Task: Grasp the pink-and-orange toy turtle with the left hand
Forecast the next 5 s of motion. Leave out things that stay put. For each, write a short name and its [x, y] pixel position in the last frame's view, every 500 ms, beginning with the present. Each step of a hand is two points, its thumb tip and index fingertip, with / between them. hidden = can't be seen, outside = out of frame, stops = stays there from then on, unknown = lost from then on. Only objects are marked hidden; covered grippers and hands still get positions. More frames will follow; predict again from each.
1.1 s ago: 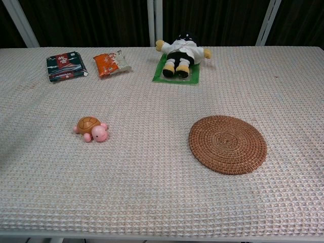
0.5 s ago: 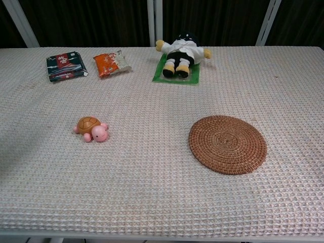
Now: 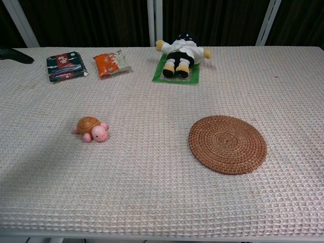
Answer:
pink-and-orange toy turtle: [92, 129] [92, 129] [91, 129] [89, 130] [85, 129] [85, 129] [84, 129] [82, 130] [86, 128] [86, 127] [84, 125]
left robot hand: [0, 114]/[33, 61] [64, 127]/[96, 89] [82, 132]/[103, 112] [87, 134]/[97, 122] [86, 133]/[92, 123] [77, 136]/[91, 118] [74, 137]/[88, 118] [77, 137]/[82, 123] [79, 133]/[90, 120] [82, 131]/[92, 120] [77, 126]/[87, 109]

